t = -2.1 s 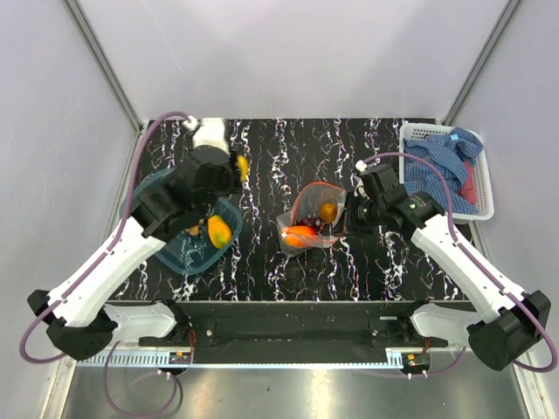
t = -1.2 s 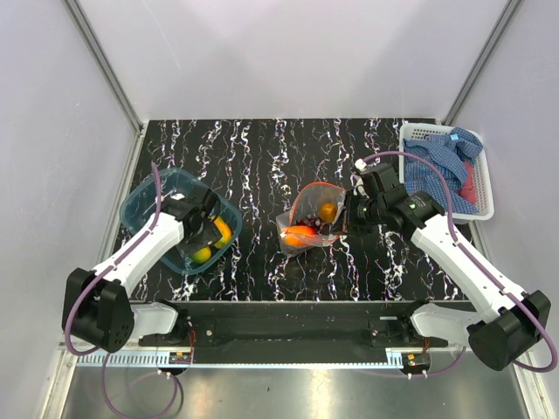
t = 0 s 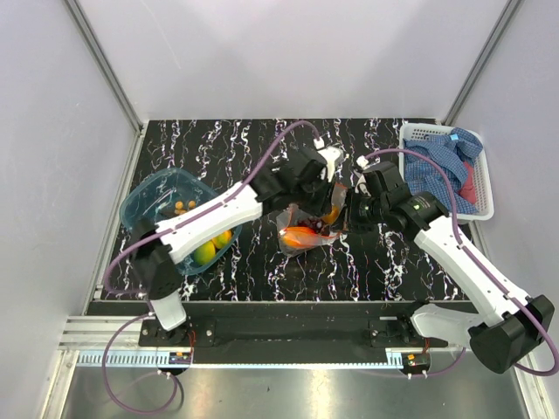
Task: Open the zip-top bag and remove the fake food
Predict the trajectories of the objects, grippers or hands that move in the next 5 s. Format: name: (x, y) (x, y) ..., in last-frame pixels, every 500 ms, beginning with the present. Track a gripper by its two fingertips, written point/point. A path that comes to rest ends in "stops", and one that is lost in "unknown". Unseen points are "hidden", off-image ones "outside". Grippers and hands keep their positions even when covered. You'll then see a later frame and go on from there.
red-orange mango: (299, 237) (299, 237) (295, 241) (300, 231) (329, 198) (293, 151) hidden (178, 236) (177, 252) stops
robot's left gripper: (326, 208)/(329, 210) (299, 224)/(313, 232) (289, 233)/(308, 248) (293, 229)/(306, 239) (309, 201)/(324, 211) (276, 165)/(295, 170) (173, 199)/(189, 191) (174, 243)/(184, 231) (173, 257)/(192, 235) (199, 210)/(223, 191) (296, 178)/(313, 182)

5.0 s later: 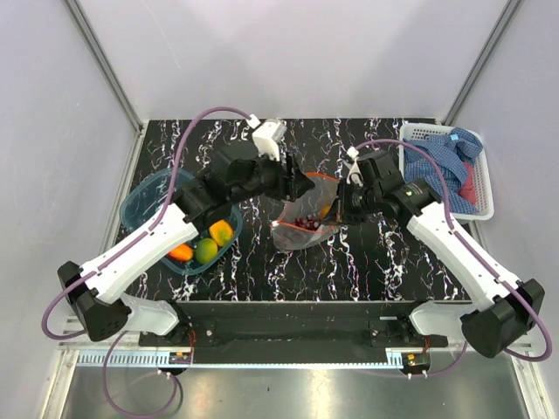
clear zip-top bag with orange zipper: (307, 213) (310, 225) (309, 226) (301, 228) stops
round yellow-green citrus: (206, 251) (206, 251) (206, 251) (206, 251) (206, 251) (206, 251) (206, 251) (206, 251) (206, 251) (202, 251) (183, 254)
red-orange mango: (177, 249) (177, 249) hidden (177, 249) hidden hidden hidden (177, 249) (177, 249) (175, 247) (160, 235)
dark red grape bunch: (306, 226) (299, 243) (299, 244) (293, 247) (294, 248) (300, 240) (306, 229) (308, 218) (301, 190) (250, 169) (203, 222)
small round orange fruit: (329, 214) (341, 235) (341, 237) (323, 233) (330, 239) (329, 237) (324, 232) (319, 225) stops
yellow-orange papaya with green tip: (221, 230) (221, 230) (221, 230) (221, 230) (221, 230) (221, 230) (221, 230) (221, 230) (221, 230) (220, 233) (212, 245)
robot's left gripper: (296, 178)/(313, 183) (317, 197)/(325, 201) (309, 219)/(315, 222) (278, 229)/(287, 232) (298, 232)/(312, 237) (304, 242)/(311, 245) (304, 237)/(307, 238) (310, 203)/(312, 205) (313, 172)/(316, 174) (225, 125)/(234, 126) (167, 163)/(175, 160)
robot's right gripper: (324, 222)/(324, 222) (317, 222)/(317, 222) (321, 228)/(321, 228) (316, 229)/(316, 229) (319, 233)/(319, 233) (320, 235)/(320, 235) (323, 236)/(323, 236) (328, 235)/(328, 235) stops

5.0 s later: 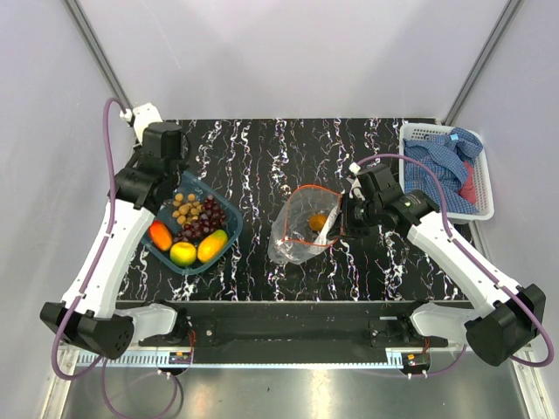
clear zip-top bag with orange zipper: (304, 227) (304, 227) (304, 227) (304, 228) (305, 231) (283, 231) (287, 236) (291, 239) (290, 241) (293, 241) (295, 234)
small round orange fruit: (319, 223) (318, 223) (319, 223) (320, 225) (331, 244) (293, 237) hidden hidden hidden hidden hidden
robot's left gripper: (165, 161)/(173, 158) (214, 190)/(229, 185) (312, 193)/(318, 195) (311, 224)/(316, 226) (295, 222)/(304, 223) (279, 222)/(292, 223) (283, 232)/(300, 235) (296, 240)/(305, 241) (304, 242)/(306, 242) (306, 252)/(311, 253) (298, 244)/(317, 248)
robot's right gripper: (329, 236)/(329, 236) (328, 237)/(328, 237) (329, 237)/(329, 237) (330, 236)/(330, 236) (330, 237)/(330, 237) (306, 229)/(306, 229) (312, 245)/(312, 245) stops

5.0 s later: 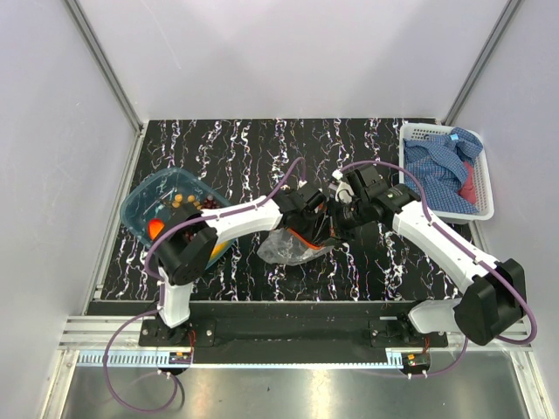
clear zip-top bag with orange zipper: (295, 234) (290, 229) (292, 217) (297, 224) (300, 226) (302, 227) (299, 226) (294, 221) (291, 217) (294, 223) (305, 221)
small round orange fruit: hidden hidden (306, 221) (309, 230) hidden hidden (306, 227) (318, 220) (327, 218) (344, 217) (319, 184)
robot's left gripper: (299, 244)/(317, 247) (292, 233)/(310, 236) (284, 205)/(305, 211) (293, 224)/(308, 229) (302, 233)/(320, 239) (305, 236)/(321, 240) (300, 231)/(314, 236) (306, 214)/(321, 220) (312, 219)/(324, 223) (347, 221)/(350, 227) (327, 194)/(336, 200)
robot's right gripper: (314, 245)/(314, 245) (314, 237)/(314, 237) (318, 236)/(318, 236) (317, 238)/(317, 238) (315, 240)/(315, 240) (314, 240)/(314, 240) (316, 242)/(316, 242) (322, 245)/(322, 245) (331, 238)/(331, 238) (331, 235)/(331, 235) (339, 227)/(339, 227)

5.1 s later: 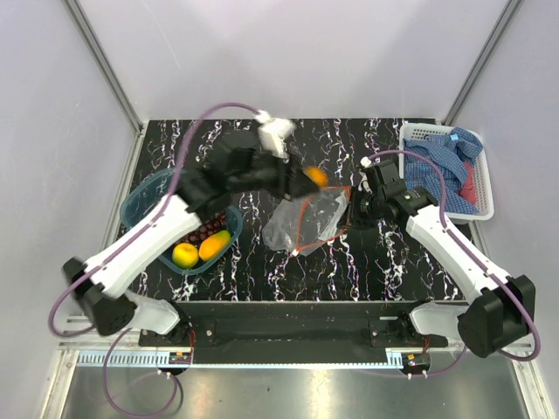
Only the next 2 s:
clear zip-top bag with orange zipper: (307, 220) (301, 207) (300, 178) (302, 185) (308, 189)
small round orange fruit: (314, 178) hidden (155, 216) hidden (155, 212)
robot's left gripper: (307, 183)/(319, 187) (164, 202)/(179, 195) (146, 222)/(163, 214) (187, 204)/(217, 194) (244, 225)/(274, 222)
robot's right gripper: (340, 225)/(340, 225) (336, 209)/(336, 209) (330, 182)/(335, 184) (330, 184)/(358, 191) (349, 220)/(378, 229)

